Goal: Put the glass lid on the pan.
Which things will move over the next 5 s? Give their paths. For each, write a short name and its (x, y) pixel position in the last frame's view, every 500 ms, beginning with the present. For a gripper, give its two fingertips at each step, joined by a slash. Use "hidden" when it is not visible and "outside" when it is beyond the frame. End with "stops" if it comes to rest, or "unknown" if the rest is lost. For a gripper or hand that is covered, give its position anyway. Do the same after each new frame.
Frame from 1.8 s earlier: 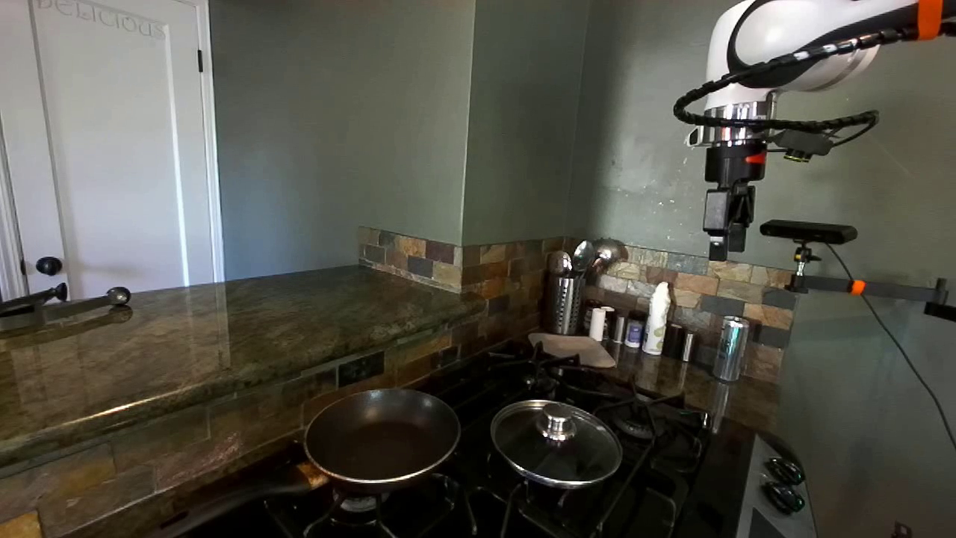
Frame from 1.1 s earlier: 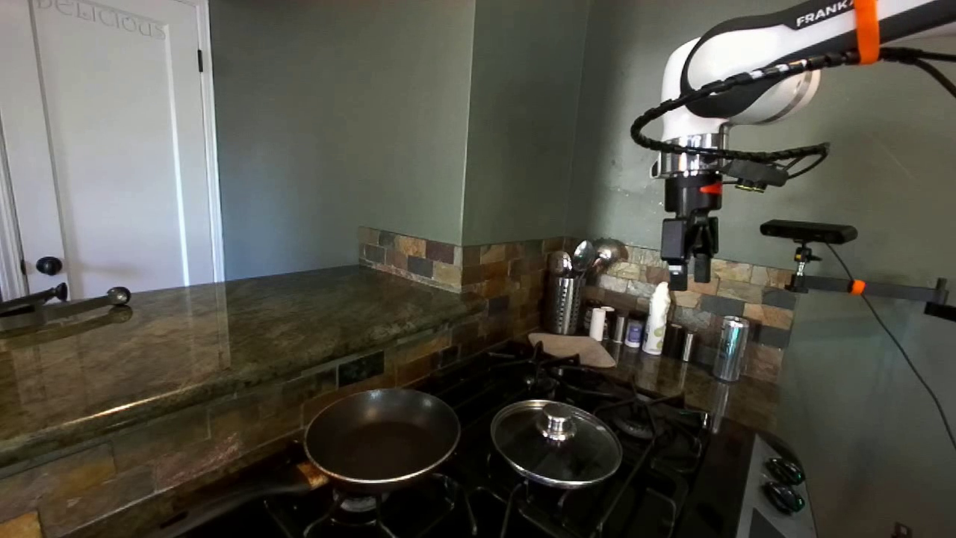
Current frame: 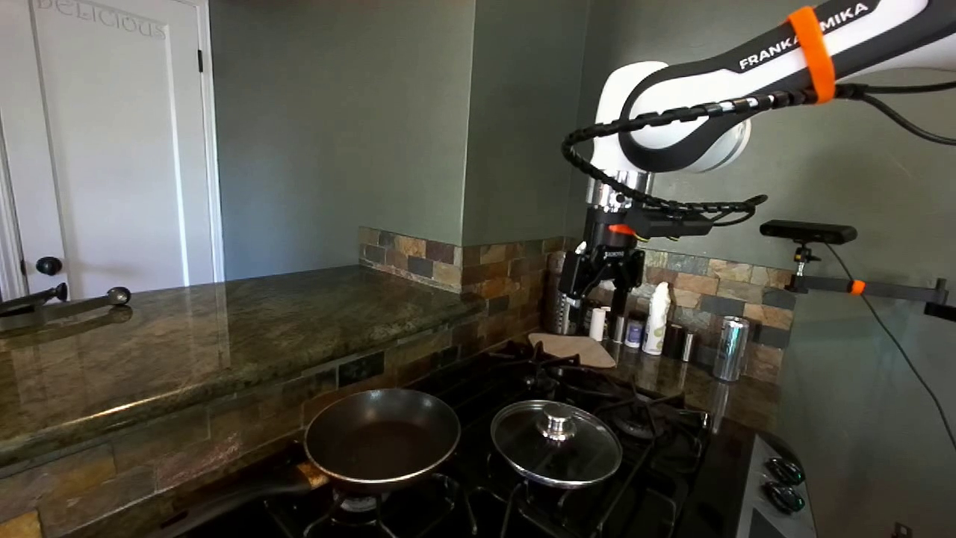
gripper: (616, 314)/(578, 323) (617, 309)/(579, 316) (607, 336)/(566, 347) (583, 363)/(542, 374) (581, 388)/(539, 400) (584, 403)/(541, 417) (582, 409)/(539, 424) (578, 409)/(535, 422) (578, 411)/(535, 424) (570, 418)/(543, 427) (565, 417)/(543, 424)

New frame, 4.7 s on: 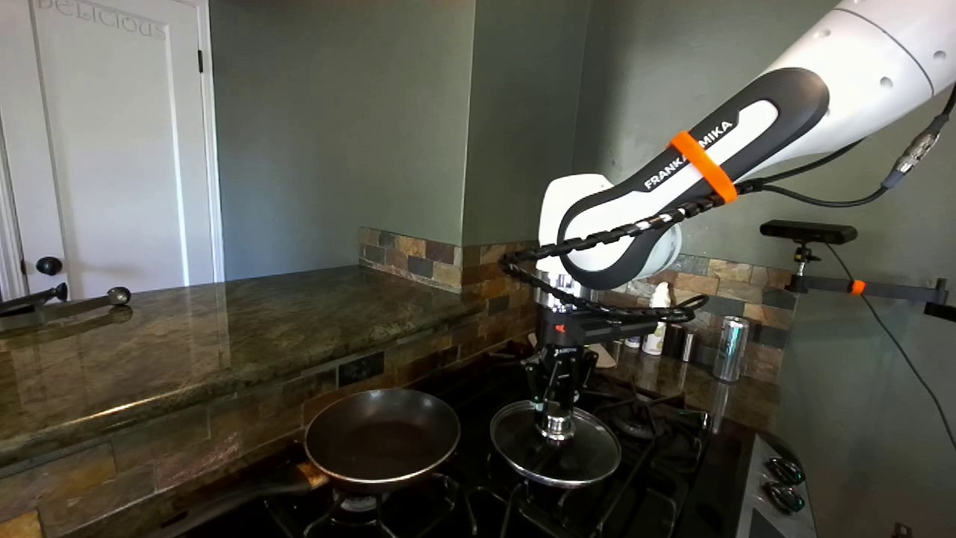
glass lid with metal knob: (556, 444) (554, 442) (550, 438) (536, 427) (522, 417) (510, 406) (494, 396) (471, 392) (441, 397) (417, 402) (398, 408)
gripper: (565, 417)/(543, 424) (565, 416)/(542, 423) (561, 411)/(539, 418) (547, 400)/(525, 407) (532, 391)/(510, 397) (523, 383)/(502, 389) (506, 368)/(485, 375) (485, 365)/(465, 373) (452, 366)/(432, 376) (428, 370)/(409, 383) (408, 374)/(390, 388)

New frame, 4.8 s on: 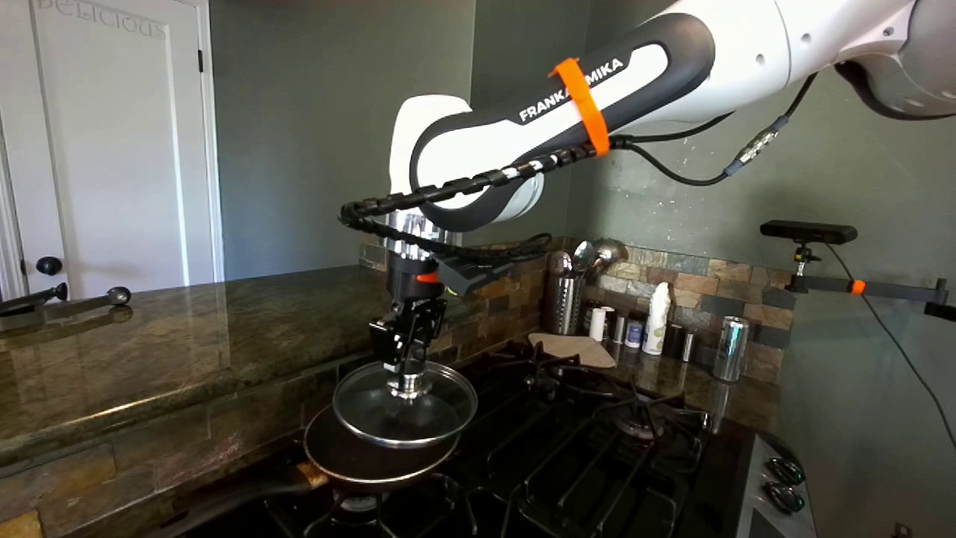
glass lid with metal knob: (405, 403) (390, 414) (385, 421) (385, 426) (382, 427) (380, 430) stops
gripper: (416, 371)/(398, 385) (400, 380)/(382, 396) (396, 386)/(380, 403) (396, 392)/(380, 409) (391, 392)/(375, 410) (390, 396)/(374, 414) (387, 398)/(371, 415) (387, 393)/(368, 414) (388, 372)/(356, 403) (392, 382)/(370, 406) (397, 392)/(384, 406)

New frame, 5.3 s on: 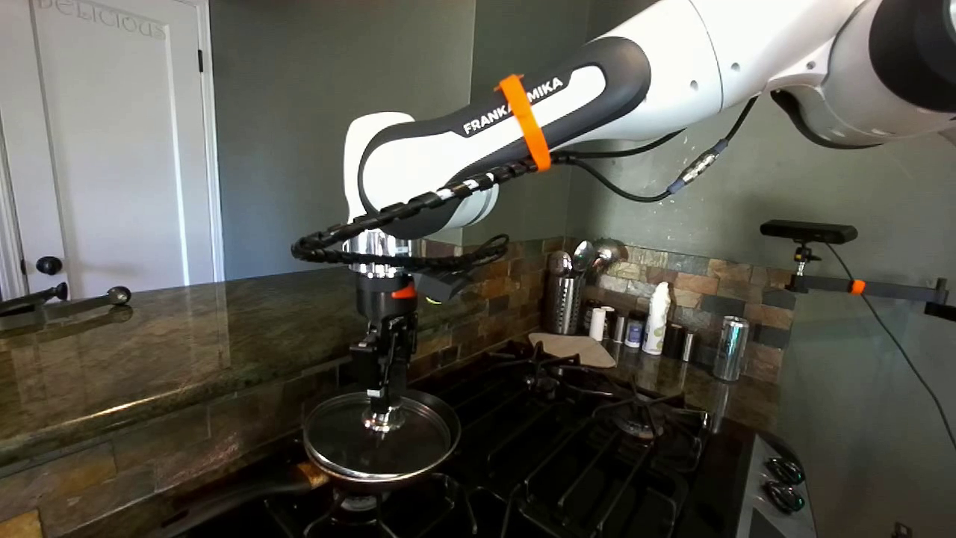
gripper: (401, 390)/(384, 411) (405, 391)/(384, 419) (402, 401)/(390, 418) (403, 398)/(391, 416) (401, 389)/(389, 406) (398, 388)/(387, 407) (395, 380)/(383, 398) (394, 371)/(382, 389) (399, 359)/(376, 390) (402, 361)/(378, 393) (411, 351)/(378, 374)

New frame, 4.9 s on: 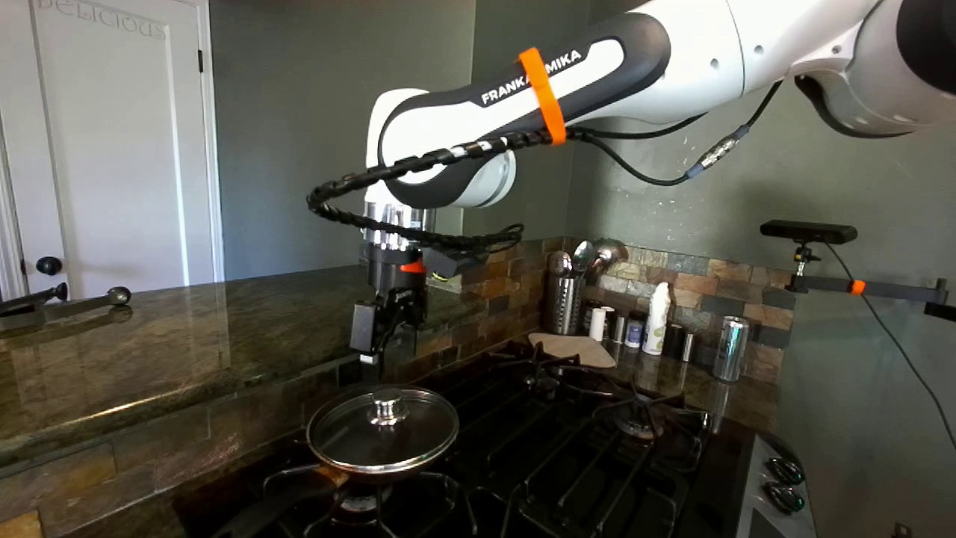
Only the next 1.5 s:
gripper: (408, 355)/(376, 379) (447, 317)/(412, 333) (470, 288)/(432, 300) (471, 280)/(432, 290)

